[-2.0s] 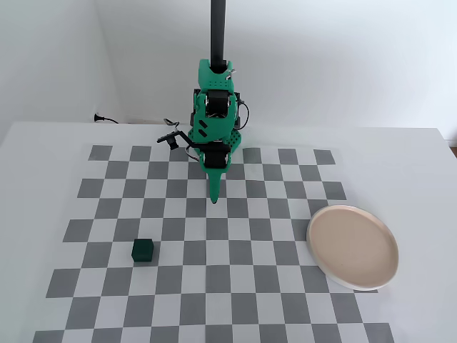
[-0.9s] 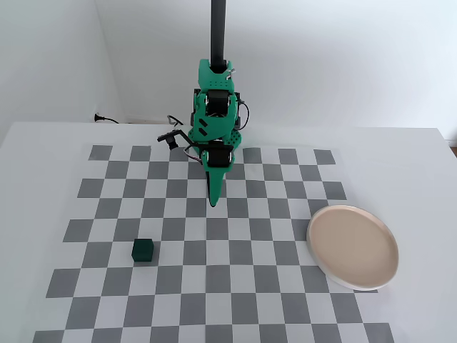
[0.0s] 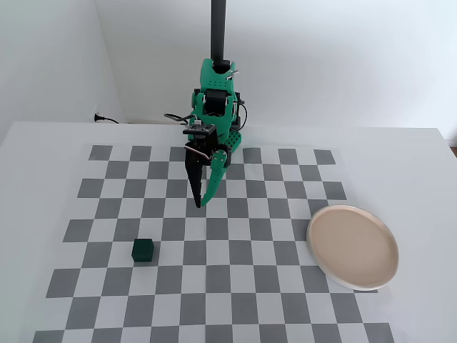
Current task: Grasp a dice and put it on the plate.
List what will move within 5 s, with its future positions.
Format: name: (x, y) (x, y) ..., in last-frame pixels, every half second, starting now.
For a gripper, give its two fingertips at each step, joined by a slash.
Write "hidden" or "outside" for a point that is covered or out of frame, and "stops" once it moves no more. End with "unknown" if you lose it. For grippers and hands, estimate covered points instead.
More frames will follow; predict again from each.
gripper: (199, 208)/(199, 208) (203, 208)/(203, 208) (203, 210)/(235, 212) (201, 212)/(233, 215) (182, 225)/(214, 231) (154, 229)/(183, 240) (133, 231)/(158, 246) (129, 237)/(156, 254) (134, 243)/(161, 258) (133, 248)/(160, 264) (137, 252)/(164, 267)

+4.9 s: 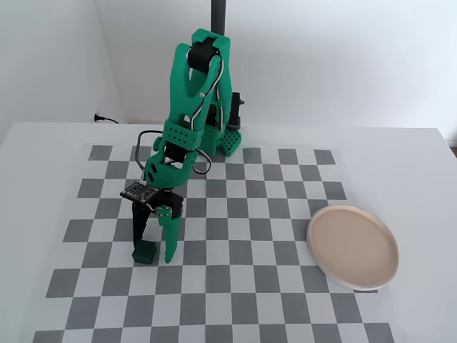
dark green cube: (144, 252) (145, 254) (142, 253) (146, 253) (165, 255) (207, 261) (256, 254) (301, 231) (323, 213) (343, 218) (357, 228)
gripper: (137, 251)/(163, 265) (138, 254)/(165, 268) (136, 257)/(151, 266) (135, 257)/(146, 264) (151, 259)/(163, 265) (191, 272)/(207, 275) (246, 265)/(262, 263) (297, 243)/(311, 237) (319, 224)/(330, 216) (338, 230)/(348, 222) (351, 239)/(361, 230)

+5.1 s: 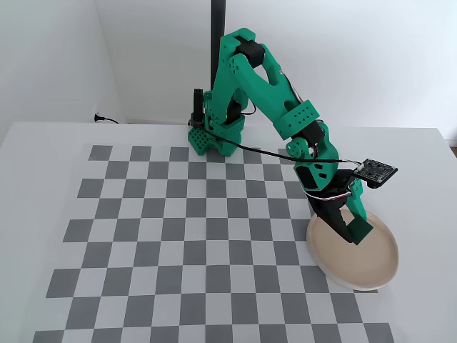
dark green cube: (359, 230) (368, 233) (385, 245) (388, 247) stops
gripper: (353, 241)/(363, 232) (357, 237)/(371, 223) (347, 238)/(363, 224) (344, 229)/(345, 229) (330, 214)/(330, 214) (297, 213)/(297, 213) (268, 207)/(268, 207) (252, 203)/(252, 203) (244, 199)/(244, 199) (227, 207)/(227, 207) (207, 208)/(207, 208)

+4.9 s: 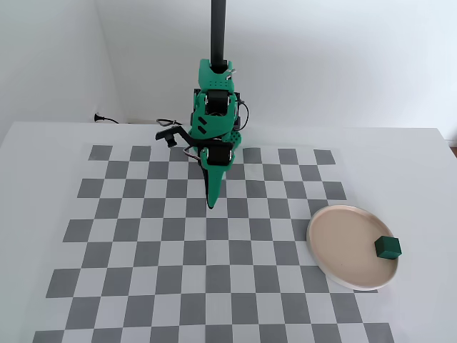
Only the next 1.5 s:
gripper: (211, 209)/(211, 209) (202, 205)/(202, 205) (204, 205)/(204, 205) unknown

